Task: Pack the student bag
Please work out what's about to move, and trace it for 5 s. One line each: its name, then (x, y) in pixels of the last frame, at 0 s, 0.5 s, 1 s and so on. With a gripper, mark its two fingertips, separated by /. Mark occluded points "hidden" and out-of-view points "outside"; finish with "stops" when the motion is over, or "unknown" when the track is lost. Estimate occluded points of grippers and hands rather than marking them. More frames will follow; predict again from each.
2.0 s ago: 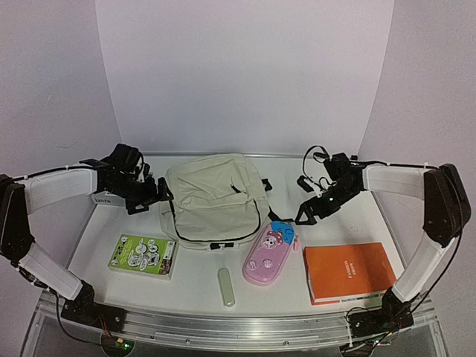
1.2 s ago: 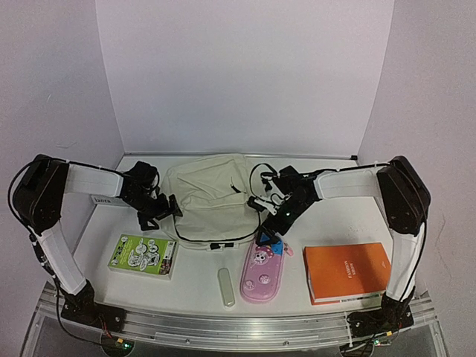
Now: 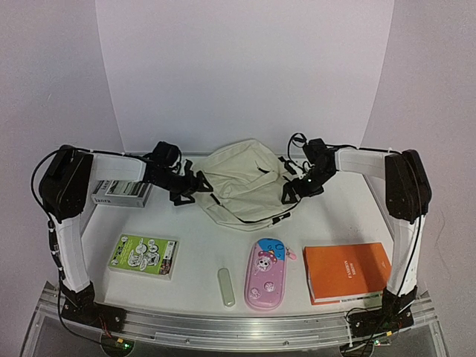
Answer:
cream backpack: (245, 187) (243, 187) (242, 187) (244, 193) (245, 195) (245, 195) (245, 195) (245, 195) (244, 195) (238, 191) (235, 188)
left gripper: (213, 190)/(195, 201) (198, 170)/(181, 180) (193, 187)/(192, 188) (195, 202)/(193, 203) (195, 205)/(194, 206) (196, 205)/(194, 206) (196, 205)/(194, 206) (196, 205)/(194, 206) (194, 205)/(192, 207) (191, 205)/(190, 206) (189, 198)/(182, 204)
right gripper: (282, 202)/(294, 202) (286, 208)/(296, 208) (283, 206)/(292, 205) (265, 188)/(273, 190) (236, 202)/(245, 204) (223, 213)/(231, 216) (220, 217)/(228, 220) (224, 217)/(228, 219) (235, 216)/(238, 218) (254, 210)/(257, 211) (268, 203)/(271, 205)

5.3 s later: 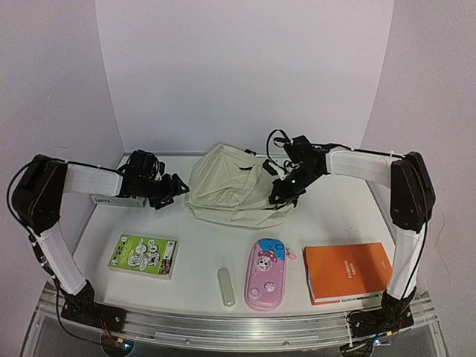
cream backpack: (237, 189) (237, 190) (238, 190) (238, 190) (239, 189) (241, 189) (242, 190) (242, 190) (241, 190) (258, 190) (262, 189)
left gripper: (189, 190)/(174, 202) (227, 203)/(217, 211) (246, 212)/(237, 219) (262, 219)/(254, 224) (254, 215)/(250, 218) (252, 213)/(247, 216) (272, 219)/(265, 223) (273, 216)/(270, 219) (256, 213)/(254, 216) (248, 208)/(246, 210) (248, 206)/(246, 208)
right gripper: (269, 202)/(272, 204) (263, 207)/(266, 208) (264, 205)/(267, 207) (265, 204)/(268, 205) (273, 202)/(276, 204) (284, 201)/(286, 203) (285, 200)/(287, 201) (285, 199)/(287, 201) (297, 190)/(298, 192) (309, 193)/(311, 194) (310, 194)/(312, 196)

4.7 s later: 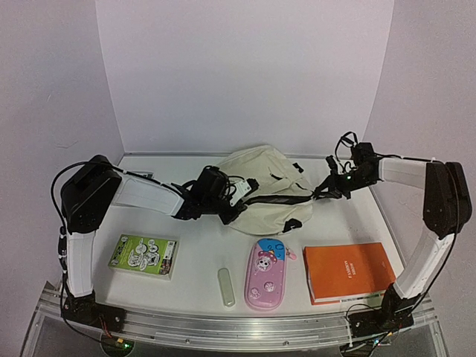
cream backpack: (265, 190) (261, 189) (258, 189) (254, 189) (250, 190) (249, 191) (247, 191) (243, 191) (242, 192) (251, 192) (280, 189)
left gripper: (247, 206)/(245, 208) (249, 206)/(247, 208) (251, 205)/(249, 208) (249, 203)/(246, 205) (247, 204)/(238, 209) (256, 213)/(242, 223) (258, 220)/(246, 228) (254, 224)/(249, 228) (250, 227)/(247, 229) (251, 225)/(248, 227) (260, 212)/(257, 215)
right gripper: (312, 196)/(314, 197) (309, 193)/(311, 195) (307, 191)/(308, 193) (301, 193)/(303, 195) (281, 197)/(283, 199) (270, 197)/(272, 199) (269, 199)/(271, 201) (270, 200)/(273, 202) (274, 202)/(277, 204) (291, 199)/(293, 200) (314, 196)/(317, 198)

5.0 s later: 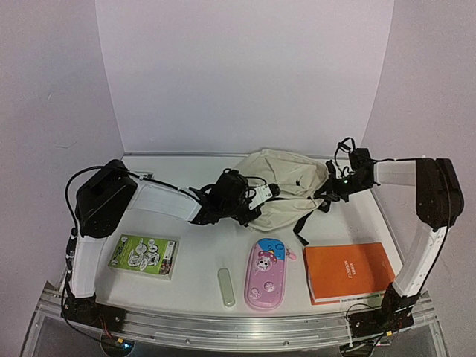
cream backpack: (279, 189) (291, 193) stops
orange book: (350, 272) (350, 272) (350, 272) (350, 272) (349, 273) (348, 273) (352, 267) (352, 255) (346, 230) (325, 192) (282, 187)
left gripper: (261, 212)/(258, 215) (248, 214)/(241, 220) (273, 224)/(261, 230) (296, 238)/(283, 244) (310, 256)/(299, 259) (318, 262)/(310, 264) (317, 259)/(312, 261) (312, 250)/(310, 253) (305, 228)/(303, 231) (282, 189)/(279, 193) (247, 182)/(244, 185)
right gripper: (314, 196)/(316, 198) (321, 203)/(331, 207) (352, 215)/(366, 214) (381, 250)/(398, 246) (377, 260)/(392, 257) (374, 264)/(389, 262) (377, 256)/(388, 255) (380, 240)/(387, 240) (380, 212)/(384, 214) (361, 174)/(364, 176) (318, 170)/(321, 172)

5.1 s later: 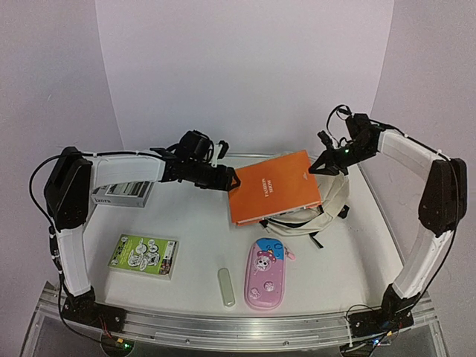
orange book: (274, 187) (271, 187) (265, 189) (259, 182) (251, 170) (240, 157) (250, 192) (260, 211) (264, 215) (264, 194) (265, 133)
left gripper: (240, 182)/(238, 186) (248, 184)/(238, 196) (267, 219)/(260, 225) (266, 214)/(259, 217) (252, 183)/(245, 186) (235, 154)/(228, 156) (242, 185)/(235, 188) (251, 202)/(244, 205) (254, 202)/(243, 206) (243, 182)/(227, 190) (216, 144)/(208, 154)
right gripper: (309, 171)/(312, 173) (303, 169)/(306, 172) (298, 171)/(301, 174) (299, 161)/(304, 165) (306, 139)/(316, 144) (313, 120)/(328, 126) (311, 158)/(317, 149) (306, 187)/(307, 168) (300, 194)/(304, 180) (300, 174)/(304, 173) (304, 126)/(308, 129)

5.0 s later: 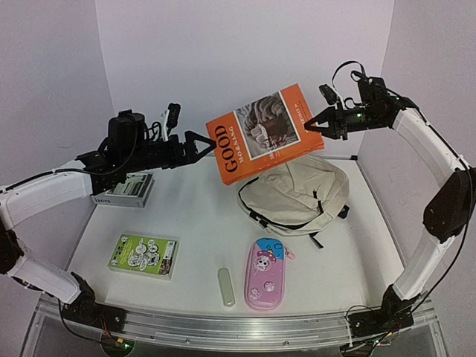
cream backpack: (295, 194) (295, 194) (295, 194) (295, 194) (295, 194) (294, 195) (294, 196) (290, 195) (284, 189) (283, 188) (277, 187)
orange book: (265, 134) (261, 128) (255, 126) (242, 138) (203, 139) (188, 152) (175, 164) (178, 175) (202, 174) (227, 187) (250, 181)
left gripper: (216, 144)/(208, 154) (212, 143)/(204, 158) (216, 140)/(206, 158) (209, 146)/(202, 158) (181, 146)/(176, 155) (170, 157)/(165, 166) (160, 167)/(155, 176) (163, 178)/(157, 187) (181, 178)/(175, 188) (206, 189)/(200, 199) (231, 181)/(225, 191)
right gripper: (304, 126)/(308, 129) (302, 123)/(305, 127) (299, 123)/(302, 128) (292, 123)/(299, 135) (283, 161)/(291, 164) (270, 184)/(277, 187) (259, 205)/(264, 209) (264, 182)/(268, 185) (272, 152)/(276, 155) (268, 147)/(272, 149) (263, 144)/(266, 147)

